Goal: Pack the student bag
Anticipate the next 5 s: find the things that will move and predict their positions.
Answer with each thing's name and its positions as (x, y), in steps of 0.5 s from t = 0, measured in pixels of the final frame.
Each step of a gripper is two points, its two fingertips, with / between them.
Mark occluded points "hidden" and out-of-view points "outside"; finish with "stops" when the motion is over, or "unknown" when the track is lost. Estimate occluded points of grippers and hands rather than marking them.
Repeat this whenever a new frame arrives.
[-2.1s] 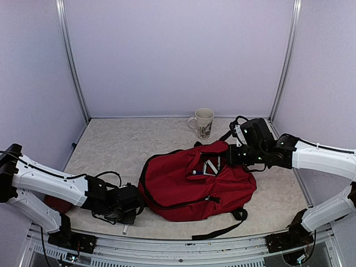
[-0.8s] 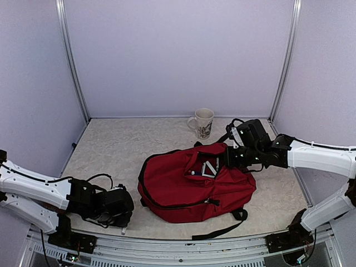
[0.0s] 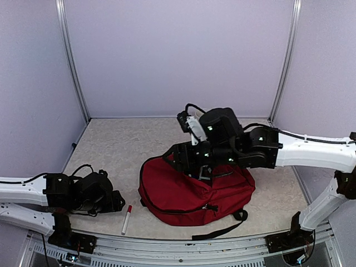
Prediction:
white marker with red cap: (127, 220) (127, 220) (127, 220) (127, 220) (127, 220) (140, 224) (147, 227) (154, 229) (151, 230) (146, 230) (146, 230)
robot's left gripper: (107, 205)/(124, 202) (93, 192)/(114, 183) (85, 193)/(107, 186) (81, 194)/(103, 188) (84, 189)/(104, 179) (83, 186)/(102, 175) (84, 187)/(103, 176) stops
robot's right gripper: (163, 159)/(179, 154) (120, 215)/(136, 206) (115, 214)/(129, 206) (116, 216)/(129, 207) (122, 220)/(134, 211) (133, 227)/(137, 222) (151, 230)/(152, 227) (156, 231)/(157, 229) (154, 230)/(154, 229) (141, 224)/(141, 224) (133, 227)/(138, 218)

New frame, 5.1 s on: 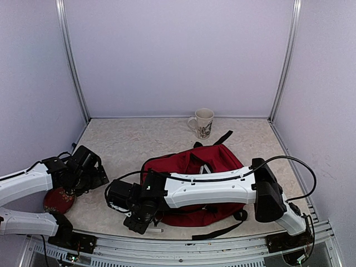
robot's left gripper: (86, 187)/(106, 177) (87, 186)/(106, 177) (87, 186)/(107, 177) (87, 186)/(107, 177) (111, 208)/(121, 206) (121, 227)/(127, 227) (122, 226)/(127, 225) (116, 224)/(121, 223) stops
robot's right gripper: (134, 229)/(139, 219) (145, 234)/(148, 229) (147, 230)/(148, 229) (145, 229)/(145, 228) (156, 236)/(159, 231) (157, 239)/(159, 236) (156, 236)/(157, 234) (158, 236)/(159, 234) (162, 239)/(163, 238) (167, 247)/(168, 245) (167, 248)/(169, 244)

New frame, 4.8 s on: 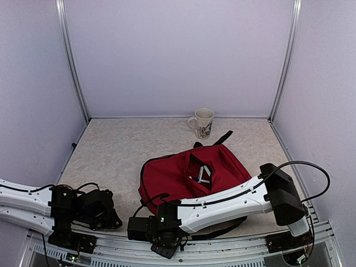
white marker with red cap: hidden hidden hidden hidden hidden (174, 176) (206, 169) (200, 173) hidden hidden hidden
robot's left gripper: (116, 224)/(121, 223) (115, 223)/(121, 223) (114, 223)/(120, 223) (113, 223)/(119, 222) (112, 222)/(118, 221) (115, 214)/(122, 213) (115, 214)/(122, 213) (115, 212)/(121, 211) (112, 208)/(124, 207) (122, 176)/(141, 169) (150, 175)/(160, 173)
robot's right gripper: (167, 248)/(169, 245) (167, 247)/(168, 245) (167, 246)/(168, 245) (164, 245)/(164, 243) (150, 233)/(150, 232) (188, 176)/(189, 176) (214, 181)/(215, 180) (207, 184)/(208, 184) (204, 182)/(213, 178) (210, 164)/(222, 160) (218, 167)/(229, 164)

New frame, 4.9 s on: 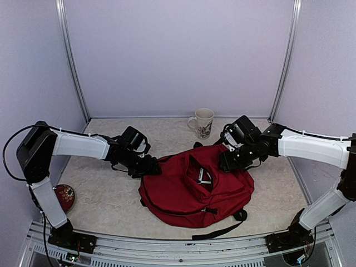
red backpack: (196, 187) (194, 190) (192, 195) stops
robot's left gripper: (148, 175)/(161, 173) (152, 188)/(152, 188) (147, 192)/(148, 192) (148, 193)/(148, 193) (148, 193)/(148, 193) (147, 191)/(147, 191) (136, 171)/(153, 171) (156, 178)/(167, 179) (172, 181)/(173, 181) (176, 179)/(177, 179) (176, 178)/(176, 178)
robot's right gripper: (219, 166)/(230, 164) (209, 156)/(214, 154) (179, 171)/(180, 170) (174, 175)/(178, 173) (175, 175)/(175, 175) (187, 180)/(187, 180) (184, 182)/(186, 181) (182, 182)/(187, 181) (173, 187)/(179, 185) (188, 178)/(194, 175) (185, 178)/(189, 177)

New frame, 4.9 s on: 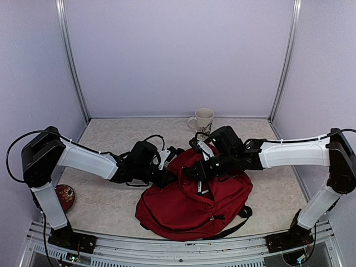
red backpack: (193, 194) (193, 194) (193, 194) (193, 194) (193, 194) (193, 194) (193, 195) (193, 195) (191, 195) (185, 194) (179, 191)
robot's left gripper: (176, 179)/(176, 179) (176, 178)/(176, 178) (176, 177)/(176, 178) (176, 178)/(176, 178) (171, 173)/(171, 173) (171, 175)/(179, 180) (178, 166)/(187, 171) (185, 175)/(185, 175) (171, 165)/(171, 165) (157, 160)/(157, 160) (157, 160)/(157, 160)
robot's right gripper: (187, 175)/(191, 174) (182, 175)/(185, 174) (188, 169)/(191, 168) (183, 175)/(185, 174) (189, 175)/(190, 175) (190, 185)/(190, 185) (191, 185)/(191, 185) (194, 183)/(194, 183) (197, 183)/(197, 183) (213, 197)/(213, 197) (215, 204)/(215, 204)

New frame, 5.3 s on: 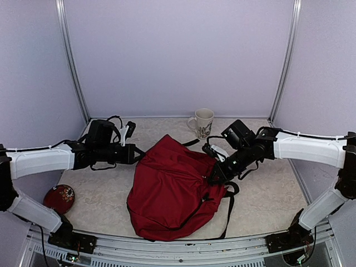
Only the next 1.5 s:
red backpack: (175, 190) (170, 190) (165, 190) (165, 190)
robot's left gripper: (143, 154)/(143, 154) (128, 162)/(128, 162) (109, 165)/(126, 157) (84, 157)/(100, 146)
robot's right gripper: (209, 182)/(209, 182) (199, 167)/(199, 167) (226, 155)/(239, 154) (265, 148)/(280, 154)

